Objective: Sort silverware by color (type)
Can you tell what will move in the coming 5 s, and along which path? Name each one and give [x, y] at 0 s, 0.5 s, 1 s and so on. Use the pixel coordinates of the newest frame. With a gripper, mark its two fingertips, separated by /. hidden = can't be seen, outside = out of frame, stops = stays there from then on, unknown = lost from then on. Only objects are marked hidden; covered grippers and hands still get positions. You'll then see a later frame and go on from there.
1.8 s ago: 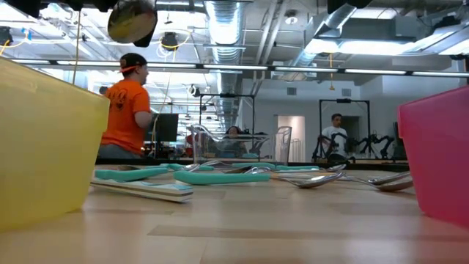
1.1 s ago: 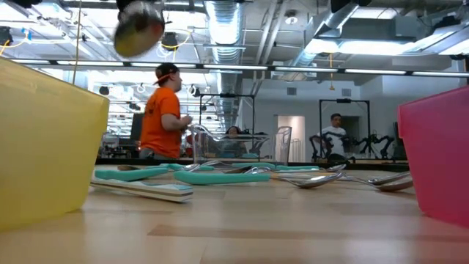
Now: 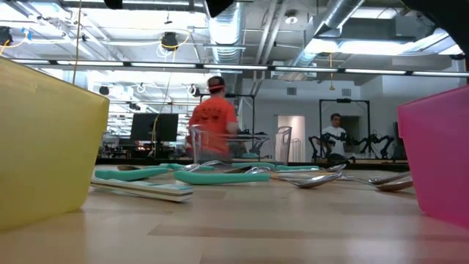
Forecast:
robot's left gripper: outside outside outside outside outside outside outside [148, 39]/[151, 26] [153, 112]/[163, 107] [157, 139]/[169, 140] [154, 150]/[167, 155]
robot's right gripper: outside outside outside outside outside outside [107, 30]/[101, 34] [260, 72]/[252, 74] [304, 39]/[302, 44] [324, 20]/[322, 26] [346, 44]/[342, 50]

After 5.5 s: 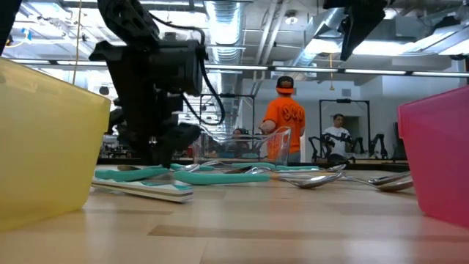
teal-handled spoon: [153, 168] [148, 168] [145, 163] [149, 138] [164, 86] [179, 35] [187, 4] [185, 3] [183, 3] [184, 4] [188, 4]
robot's left gripper: [152, 162]/[167, 167] [154, 175]/[164, 178] [157, 175]/[160, 177] [172, 136]/[175, 136] [216, 41]/[218, 40] outside outside outside outside outside outside
robot's right gripper: [347, 54]/[342, 59] [349, 49]/[342, 55] [355, 42]/[346, 49] [352, 10]/[340, 20] outside outside outside outside outside outside outside

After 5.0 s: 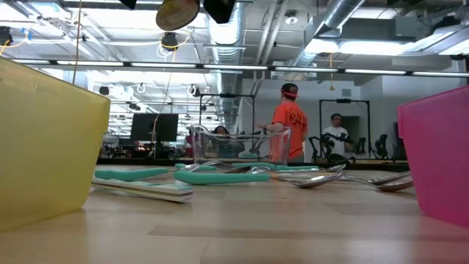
teal-handled spoon: [188, 4] [205, 9] [222, 33] [241, 56] [242, 64] [241, 69] [238, 88] [244, 119] [246, 128] [248, 136] [248, 152]
robot's left gripper: outside outside outside outside [178, 7]/outside [171, 18]/[178, 6] [171, 18]/[178, 8] [151, 3]/outside outside outside [137, 7]/outside
robot's right gripper: outside outside outside outside [247, 25]/[249, 28] [240, 36]/[243, 38] [227, 56]/[230, 56] [227, 92]/[230, 91] [228, 97]/[231, 97] [230, 118]/[233, 117] [229, 125]/[238, 122]

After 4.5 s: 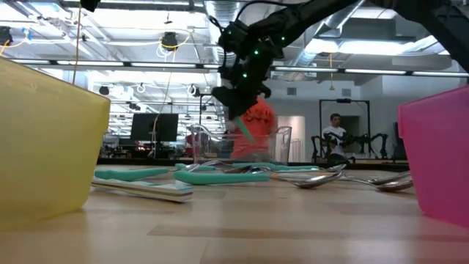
teal-handled spoon: [248, 136] [248, 152] [248, 165] stops
robot's left gripper: outside [137, 7]/outside [137, 9]/outside [142, 0]/outside outside outside [158, 1]/outside [182, 5]/outside outside outside outside
robot's right gripper: [230, 118]/[233, 117] [229, 125]/[238, 122] [235, 79]/[242, 78] outside outside outside/[357, 9] [358, 14]/[348, 30] [321, 56]/[318, 67] outside/[315, 15] outside outside/[369, 7]

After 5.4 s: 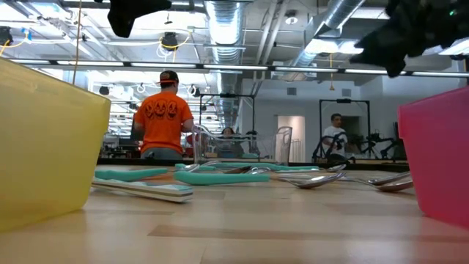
orange-handled spoon: [339, 177] [339, 177] [339, 177] [339, 177] [339, 177] [341, 157] [340, 124] [340, 92] [341, 66] [346, 32] [358, 14]
robot's left gripper: [171, 4]/outside [171, 5]/outside [171, 5]/outside [171, 5]/outside [171, 6]/outside [171, 5]/outside [172, 2]/outside [172, 1]/outside outside outside outside
robot's right gripper: [353, 48]/[349, 59] [333, 113]/[334, 117] [327, 146]/[325, 146] [323, 182]/[322, 176] [328, 190]/[329, 188] [319, 158]/[320, 157] [315, 108]/[315, 108] [318, 91]/[319, 92] [318, 62]/[318, 65] [318, 16]/[317, 22] outside

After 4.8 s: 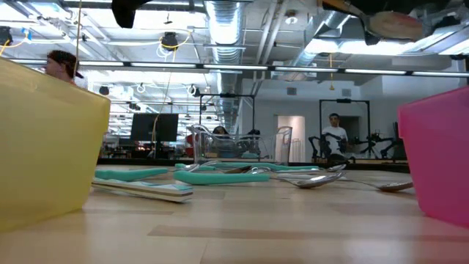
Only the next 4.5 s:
orange-handled spoon: [358, 14] hidden hidden hidden [160, 2] hidden hidden hidden hidden hidden
robot's right gripper: outside/[324, 2] outside outside outside outside outside outside outside outside outside

